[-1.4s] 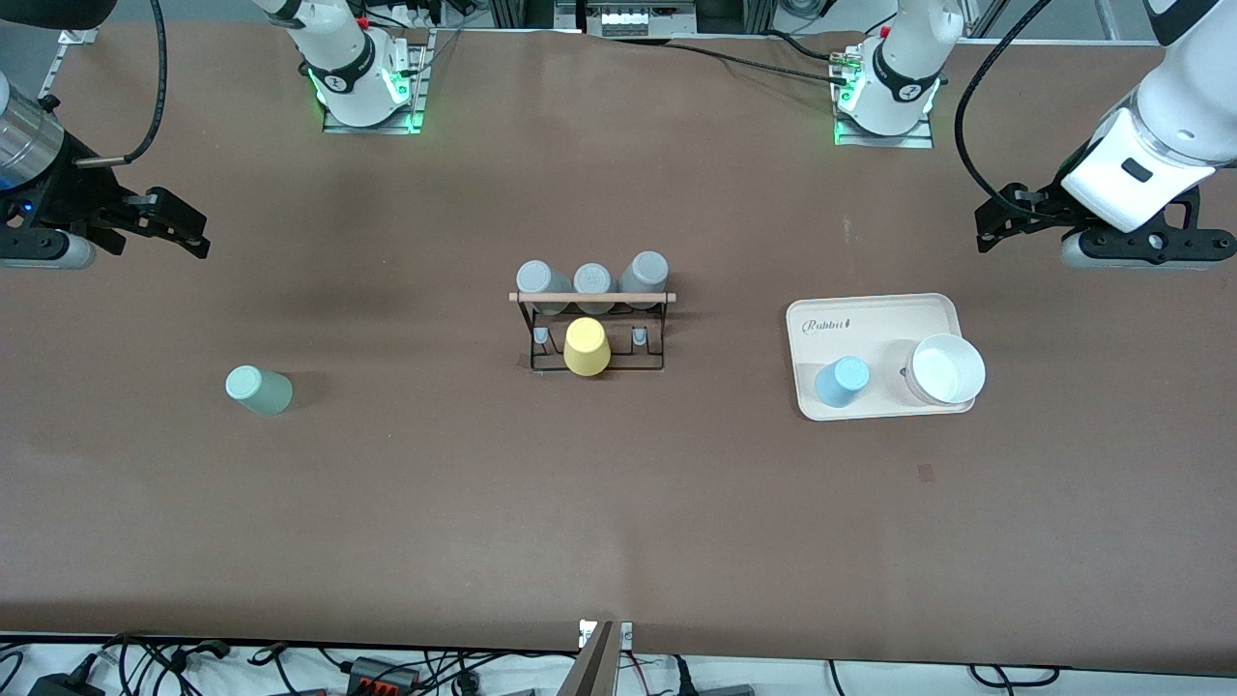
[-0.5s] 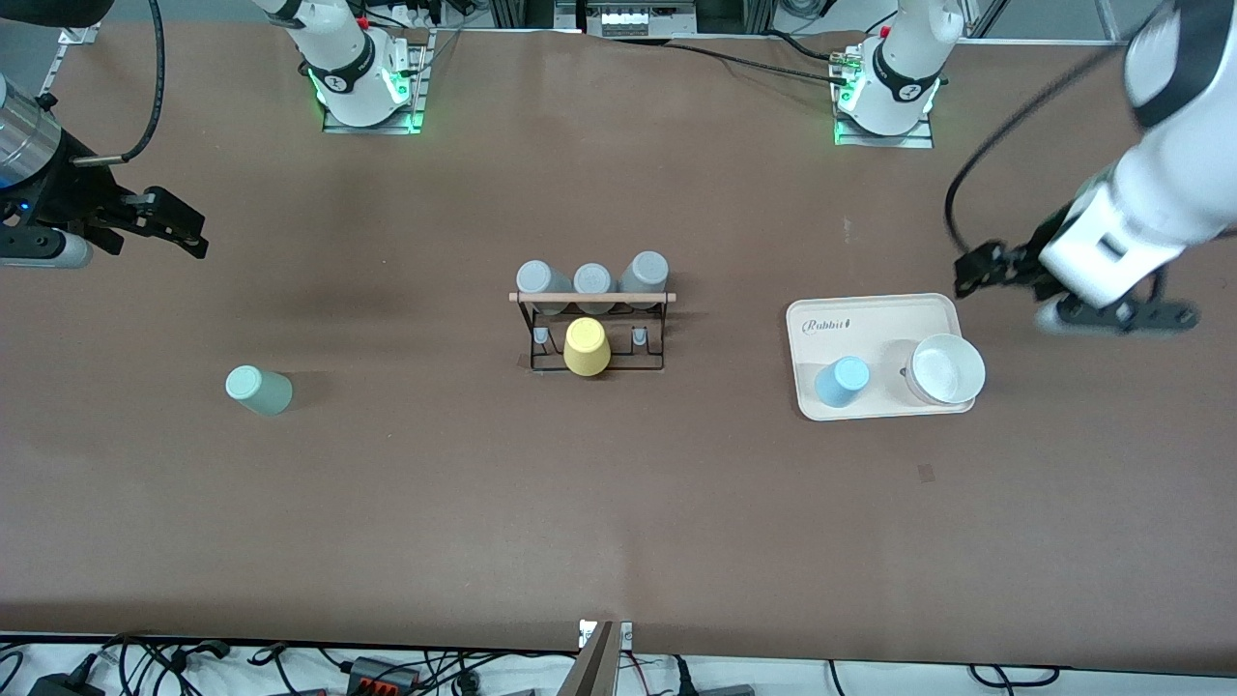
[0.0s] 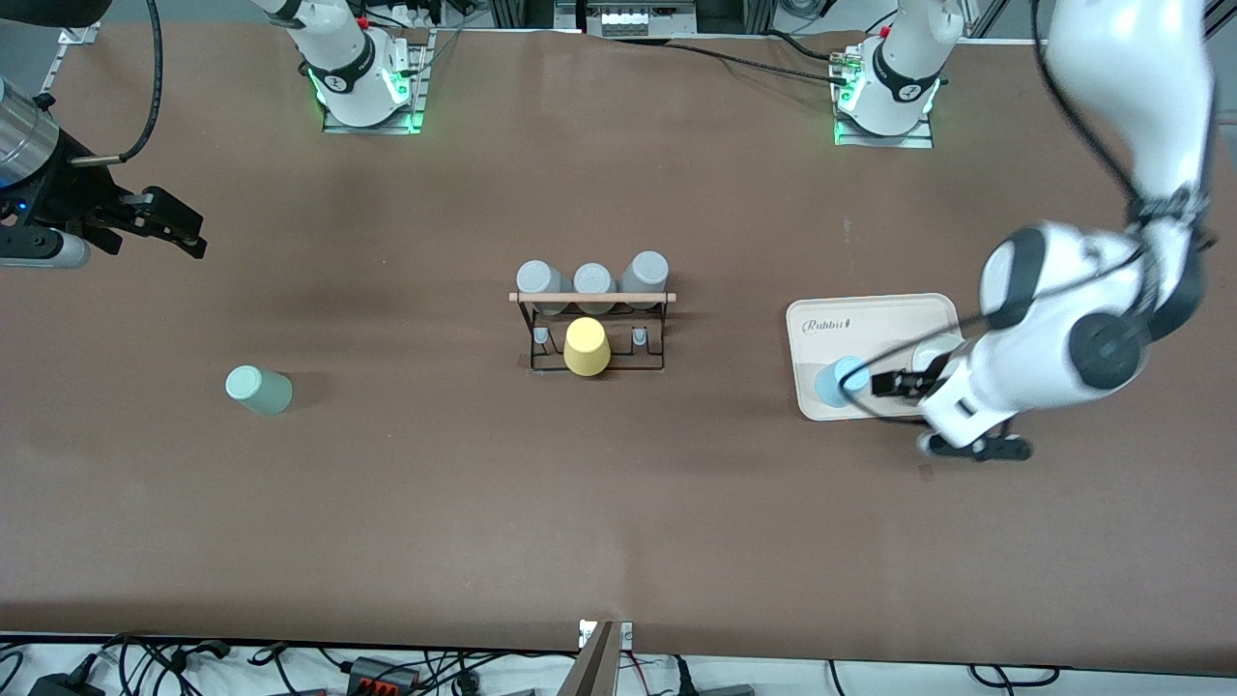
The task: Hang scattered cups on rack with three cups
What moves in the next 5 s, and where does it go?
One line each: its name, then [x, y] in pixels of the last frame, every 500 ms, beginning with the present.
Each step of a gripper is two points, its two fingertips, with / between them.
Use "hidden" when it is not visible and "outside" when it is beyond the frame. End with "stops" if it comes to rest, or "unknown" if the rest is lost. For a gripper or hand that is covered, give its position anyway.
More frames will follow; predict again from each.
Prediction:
light blue cup: [841, 381] [841, 381] [841, 381] [841, 381] [841, 381] [794, 380] [708, 361] [660, 348] [640, 342] stops
robot's left gripper: [877, 391]/[936, 394] [839, 391]/[893, 395] [831, 381]/[883, 384] [828, 377]/[879, 381] [829, 378]/[864, 381] [790, 369]/[827, 377] [694, 353]/[733, 353] [629, 331]/[668, 327] [633, 332]/[672, 329] [624, 332]/[675, 331] [789, 355]/[855, 338]
robot's right gripper: [121, 247]/[198, 251] [121, 247]/[199, 251] [122, 251]/[199, 255] [138, 257]/[212, 261] [157, 287]/[228, 289] [167, 324]/[235, 326] [190, 366]/[250, 368] [201, 386]/[258, 384] [214, 379]/[267, 377] [226, 381]/[262, 380] [231, 386]/[269, 384]

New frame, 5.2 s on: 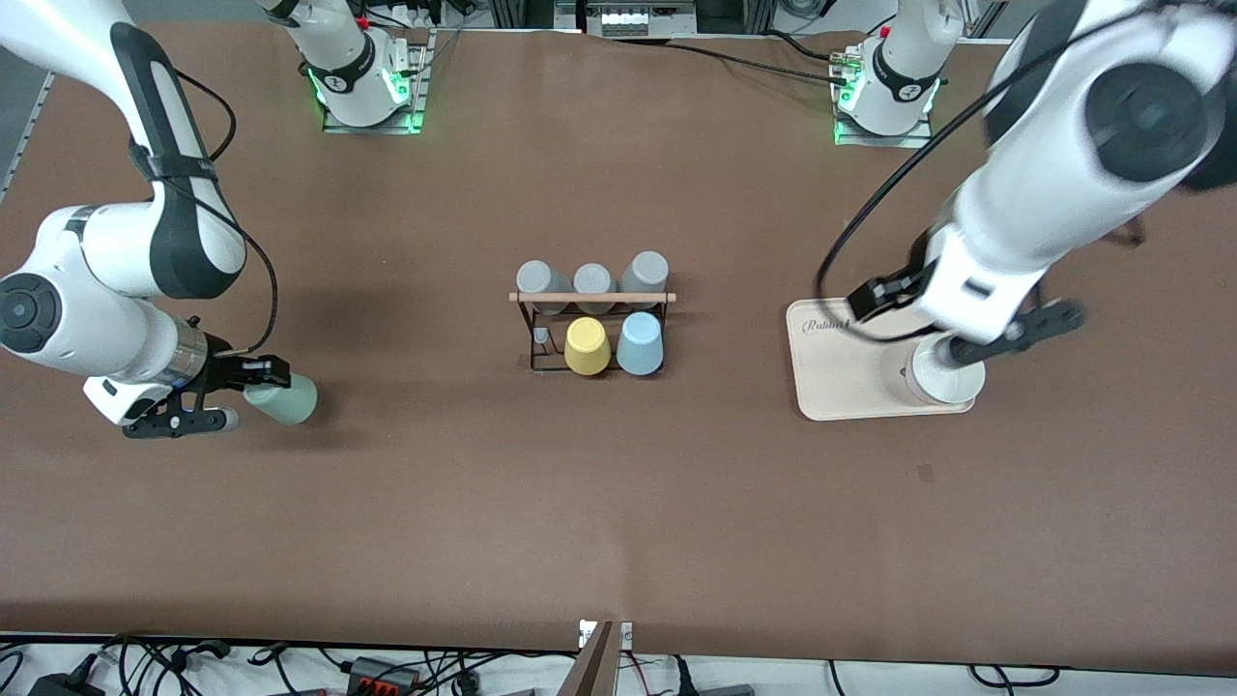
mint green cup: [282, 396] [383, 372] [467, 356] [519, 348] [536, 346] stops
robot's left gripper: [865, 312]/[936, 288] [889, 275]/[959, 250] [947, 264]/[1021, 249] [964, 259]/[1040, 247] stops
robot's right gripper: [247, 384]/[284, 381] [339, 354]/[379, 357] [447, 331]/[487, 340] [488, 321]/[527, 333] [512, 321]/[549, 332] [514, 331]/[550, 342] [522, 334]/[558, 345] [488, 346]/[545, 358] [317, 363]/[381, 380] [184, 319]/[253, 331] [185, 256]/[257, 264]

